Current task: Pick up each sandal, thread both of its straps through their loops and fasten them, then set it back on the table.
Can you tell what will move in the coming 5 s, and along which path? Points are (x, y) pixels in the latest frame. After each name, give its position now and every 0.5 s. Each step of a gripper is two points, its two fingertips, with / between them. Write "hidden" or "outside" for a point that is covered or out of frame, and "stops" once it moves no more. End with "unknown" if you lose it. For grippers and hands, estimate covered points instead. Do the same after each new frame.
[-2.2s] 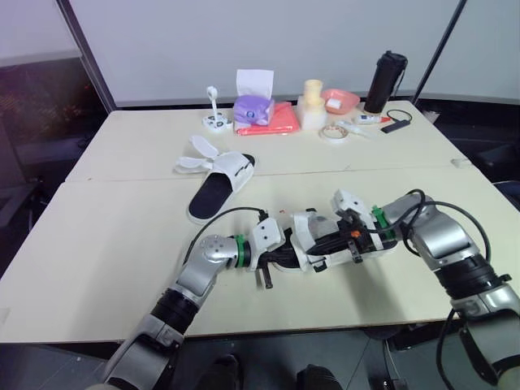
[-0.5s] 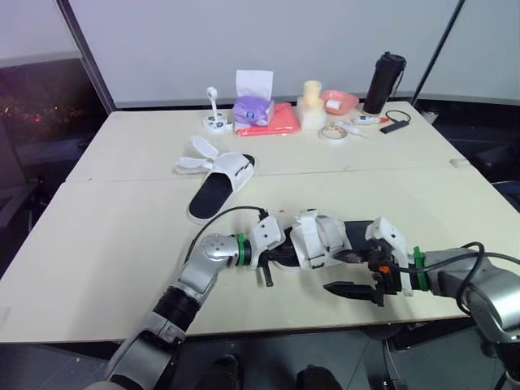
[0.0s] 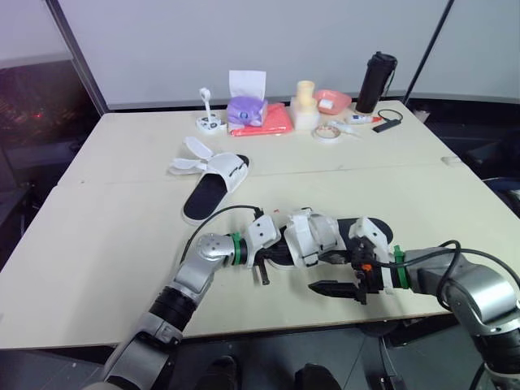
white and black sandal: (331, 241) (331, 241) (331, 241) (334, 244) (343, 255) (343, 255) (343, 255) (343, 255) (343, 255) (341, 255) (338, 254)
left gripper: (297, 251)/(297, 257) (301, 252)/(301, 258) (301, 252)/(301, 258) (301, 252)/(301, 258) (302, 253)/(302, 258) (302, 253)/(302, 258) (302, 253)/(302, 258) (302, 253)/(302, 258) (303, 253)/(303, 258) (294, 245)/(294, 250) (278, 226)/(278, 230)
right gripper: (318, 257)/(308, 286) (314, 266)/(305, 301) (313, 265)/(305, 292) (312, 282)/(311, 287) (318, 321)/(319, 326) (310, 275)/(312, 280) (305, 233)/(305, 241) (312, 201)/(305, 229) (334, 172)/(322, 203) (359, 188)/(349, 224) (345, 215)/(341, 246)

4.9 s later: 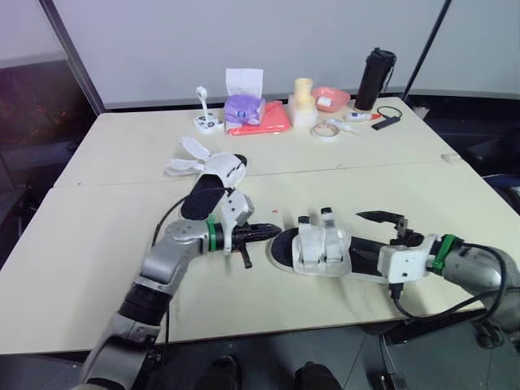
white and black sandal: (338, 254) (338, 254) (339, 223) (355, 209) (367, 197) stops
white and black sandal: (210, 183) (210, 183) (210, 183) (210, 183) (210, 183) (210, 183) (210, 183) (210, 183) (210, 183) (212, 182) (252, 202)
left gripper: (281, 229)/(281, 232) (264, 215)/(263, 219) (258, 211)/(258, 214) (258, 207)/(257, 209) (253, 199)/(254, 202) (233, 178)/(237, 187) (212, 158)/(221, 172) (198, 143)/(210, 161) (212, 148)/(218, 167) (220, 159)/(222, 167) (261, 182)/(261, 187)
right gripper: (356, 214)/(351, 250) (299, 219)/(303, 229) (310, 199)/(312, 206) (338, 180)/(338, 188) (358, 168)/(354, 177) (344, 181)/(333, 195) (329, 195)/(312, 214) (318, 206)/(295, 230) (318, 210)/(294, 234) (322, 209)/(297, 233) (337, 199)/(312, 222)

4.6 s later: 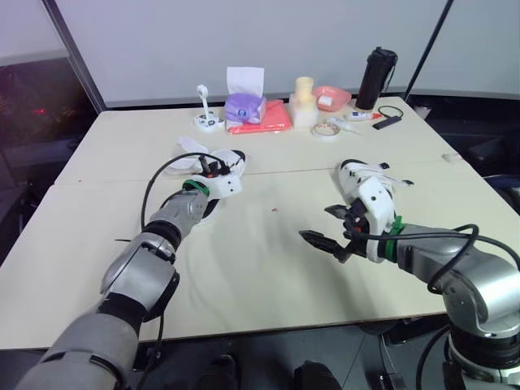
white and black sandal: (212, 181) (262, 208) (272, 224) (271, 234) (270, 235) (269, 239) (273, 239) (274, 238) (273, 236) (270, 232) (269, 230)
left gripper: (221, 162)/(223, 167) (271, 187)/(270, 192) (278, 207)/(276, 212) (276, 220)/(274, 224) (276, 223)/(274, 227) (276, 226)/(272, 236) (286, 215)/(276, 238) (290, 217)/(283, 234) (290, 222)/(287, 228) (288, 214)/(283, 227) (288, 202)/(278, 230)
right gripper: (323, 209)/(298, 232) (341, 196)/(315, 220) (352, 189)/(325, 212) (356, 186)/(329, 210) (351, 188)/(324, 213) (349, 188)/(323, 213) stops

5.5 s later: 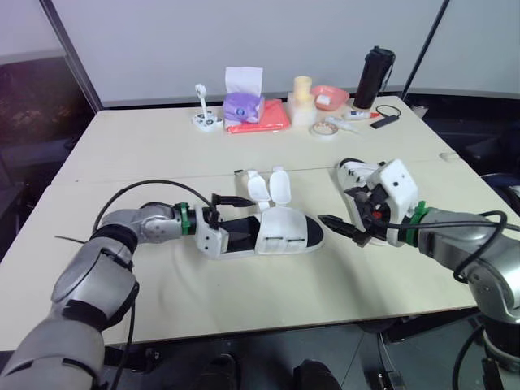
white and black sandal: (262, 230) (262, 230) (260, 230) (257, 229) (254, 229) (254, 229) (254, 229) (254, 229) (252, 231) (250, 234) (250, 237)
left gripper: (257, 203)/(250, 236) (219, 186)/(231, 217) (224, 186)/(239, 210) (230, 187)/(247, 203) (239, 183)/(256, 191) (265, 163)/(269, 160) (266, 132)/(269, 129) (269, 123)/(271, 119) (276, 193)/(271, 203) (284, 264)/(271, 287) (267, 257)/(262, 293)
right gripper: (344, 191)/(317, 216) (339, 196)/(315, 223) (320, 208)/(305, 227) (301, 220)/(295, 231) (286, 230)/(287, 234) (286, 230)/(287, 234) (286, 230)/(287, 234) (285, 230)/(286, 234) (284, 229)/(285, 233) (283, 228)/(284, 232) (284, 223)/(285, 227)

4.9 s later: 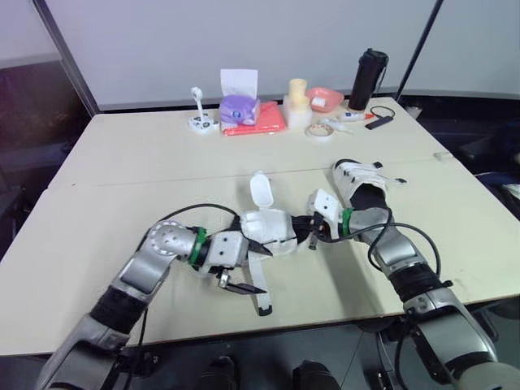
white and black sandal: (250, 237) (247, 237) (244, 237) (242, 236) stops
left gripper: (273, 255)/(267, 292) (244, 267)/(243, 300) (232, 269)/(234, 300) (231, 265)/(235, 295) (229, 265)/(235, 292) (231, 277)/(236, 298) (255, 284)/(258, 286) (255, 259)/(258, 259) (255, 237)/(258, 235) (254, 217)/(257, 216) (256, 215)/(260, 213)
right gripper: (285, 223)/(286, 227) (282, 222)/(283, 226) (280, 223)/(281, 227) (279, 227)/(279, 231) (277, 230)/(278, 234) (272, 232)/(273, 236) stops

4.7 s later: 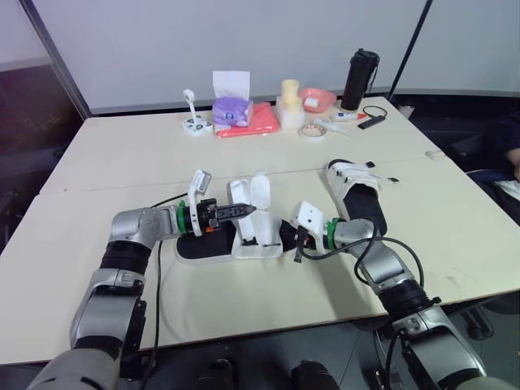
left gripper: (253, 210)/(257, 208) (258, 219)/(262, 217) (260, 231)/(264, 230) (258, 238)/(263, 247) (243, 247)/(248, 272) (238, 261)/(243, 289) (256, 265)/(260, 283) (255, 286)/(252, 292) (251, 311)/(248, 316) (264, 307)/(260, 313) (263, 301)/(259, 306)

